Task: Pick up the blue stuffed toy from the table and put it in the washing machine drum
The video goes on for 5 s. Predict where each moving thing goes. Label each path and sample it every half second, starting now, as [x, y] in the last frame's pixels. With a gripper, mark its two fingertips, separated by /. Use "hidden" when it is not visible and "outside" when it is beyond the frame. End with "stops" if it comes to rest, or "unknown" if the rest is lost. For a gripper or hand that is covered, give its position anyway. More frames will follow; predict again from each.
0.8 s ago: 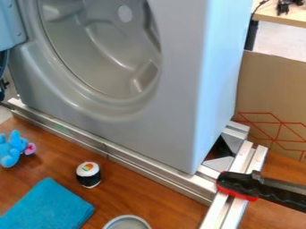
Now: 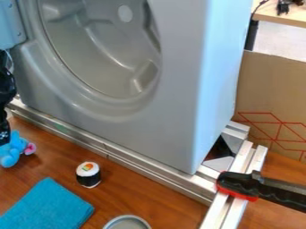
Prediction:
blue stuffed toy: [13, 149] [13, 149] [13, 149] [13, 149] [13, 150] [20, 137] [31, 114] [41, 91] [71, 78] [100, 69] [109, 70]
black robot gripper: [4, 143]/[0, 131] [6, 146]/[0, 135] [15, 152]/[0, 141] [17, 154]/[1, 141] [17, 153]/[6, 143] [22, 137]/[15, 130] [32, 112]/[25, 105] [41, 86]/[35, 81] [71, 73]/[65, 68] [96, 65]/[90, 59] [86, 66]/[72, 60]

